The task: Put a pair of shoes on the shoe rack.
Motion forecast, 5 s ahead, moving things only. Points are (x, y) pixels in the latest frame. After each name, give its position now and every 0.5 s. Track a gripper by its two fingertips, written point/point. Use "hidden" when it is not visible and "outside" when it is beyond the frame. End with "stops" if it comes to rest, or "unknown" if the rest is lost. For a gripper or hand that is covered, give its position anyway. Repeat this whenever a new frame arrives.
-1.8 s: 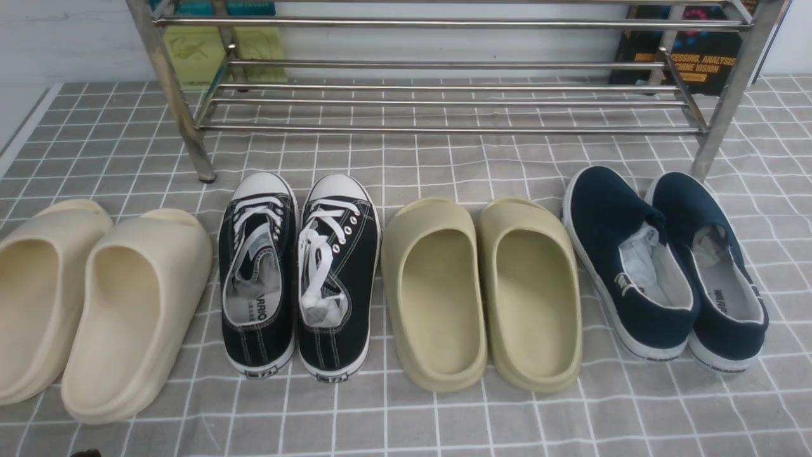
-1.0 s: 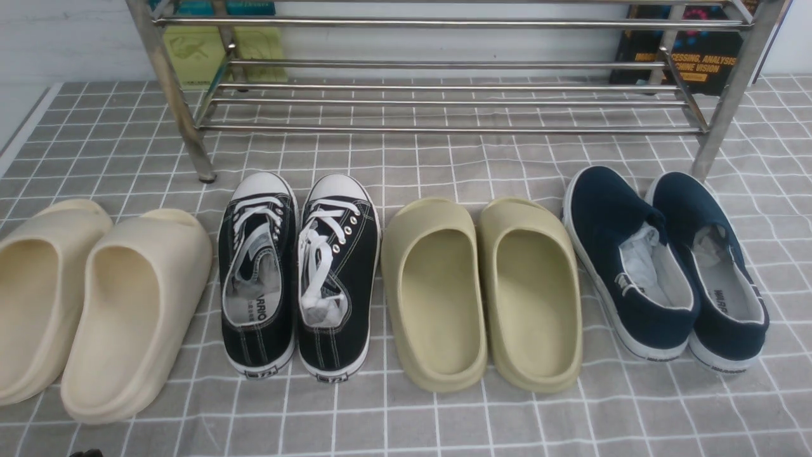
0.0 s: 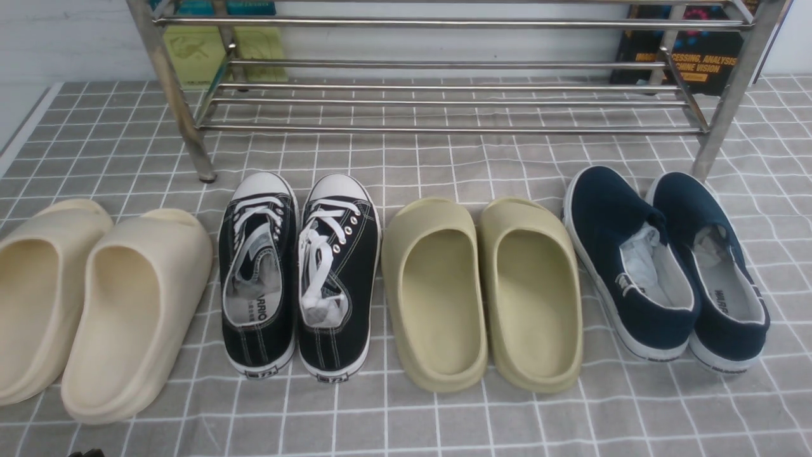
navy slip-on shoe: (629, 261) (629, 261) (629, 261) (629, 261) (613, 219) (594, 166) (574, 112) (563, 100) stops
navy slip-on shoe: (709, 270) (709, 270) (709, 270) (709, 270) (709, 270) (709, 270) (709, 270) (709, 270) (710, 270) (710, 270) (697, 188)
robot's right gripper: outside outside (727, 211)/(736, 209) (610, 288)/(646, 280) (623, 260)/(628, 259) (589, 156)/(594, 154) (547, 110)/(551, 108) (533, 110)/(575, 96) (681, 52)/(749, 39) (679, 302)/(699, 299) (697, 220)/(700, 220)

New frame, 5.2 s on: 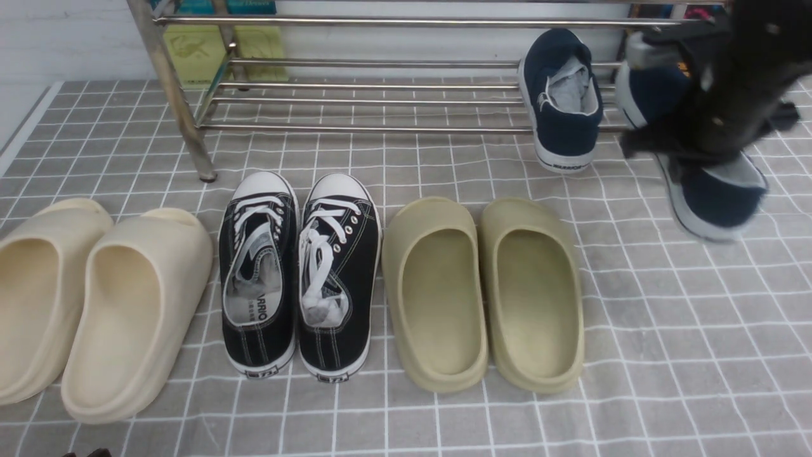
navy slip-on shoe: (690, 147) (650, 95) (639, 95) (639, 94) (638, 94) (639, 93) (639, 84) (637, 84) (633, 88) stops
robot's right gripper: (673, 173)/(675, 173) (632, 119)/(635, 118) (615, 108)/(662, 100) outside outside (669, 238)/(670, 238) (662, 146)/(662, 146) (659, 147)/(665, 147) (604, 173)/(612, 171) (598, 121)/(600, 121) (653, 118)/(672, 115)

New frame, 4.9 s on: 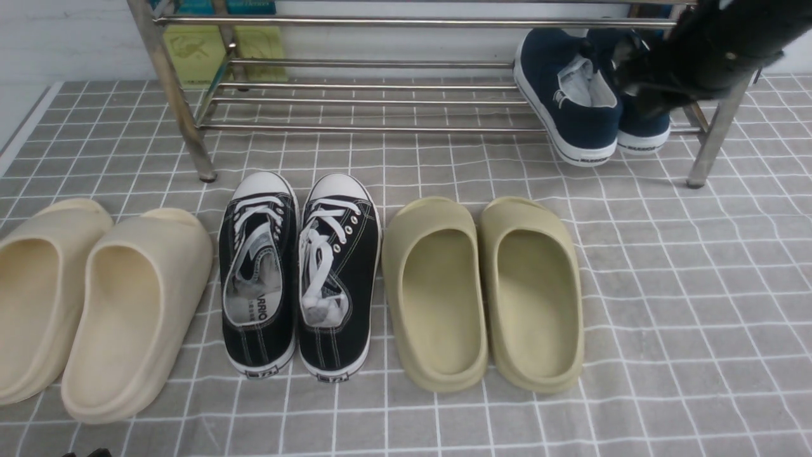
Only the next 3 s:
robot's right gripper: (635, 108)/(652, 105) (791, 196)/(794, 195) outside outside outside stops

